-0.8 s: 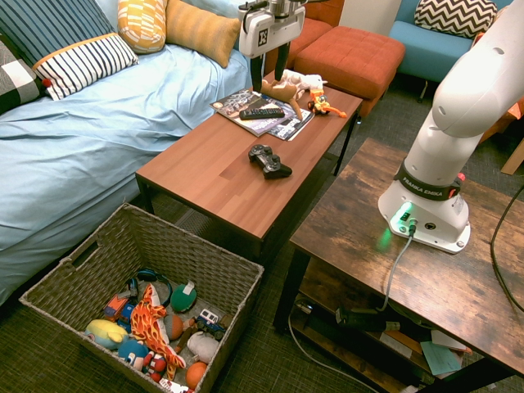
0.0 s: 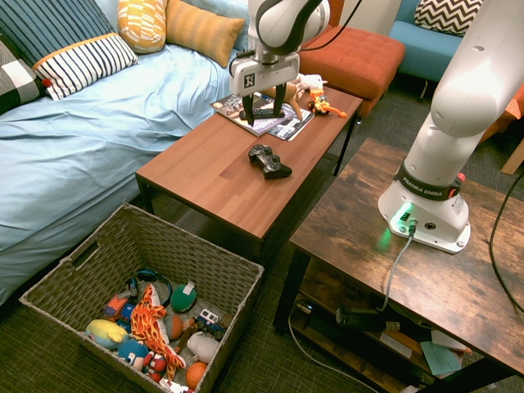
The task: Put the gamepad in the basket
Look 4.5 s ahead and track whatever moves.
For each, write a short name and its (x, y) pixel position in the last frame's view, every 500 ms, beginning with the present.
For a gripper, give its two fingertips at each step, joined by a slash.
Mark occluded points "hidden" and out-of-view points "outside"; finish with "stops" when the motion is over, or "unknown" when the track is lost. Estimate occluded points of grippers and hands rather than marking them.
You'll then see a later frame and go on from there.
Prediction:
black gamepad: (269, 162) (269, 162) (269, 162) (267, 159) (253, 144) (239, 129) (205, 140) (165, 200) (165, 253) (170, 300)
gripper: (274, 110)/(252, 119) (272, 138)/(250, 147) (273, 149)/(252, 158) (274, 155)/(253, 164) (271, 160)/(254, 167) (255, 147)/(243, 153) (201, 114)/(189, 125) (156, 198)/(145, 214) (161, 242)/(152, 259) (160, 236)/(150, 257)

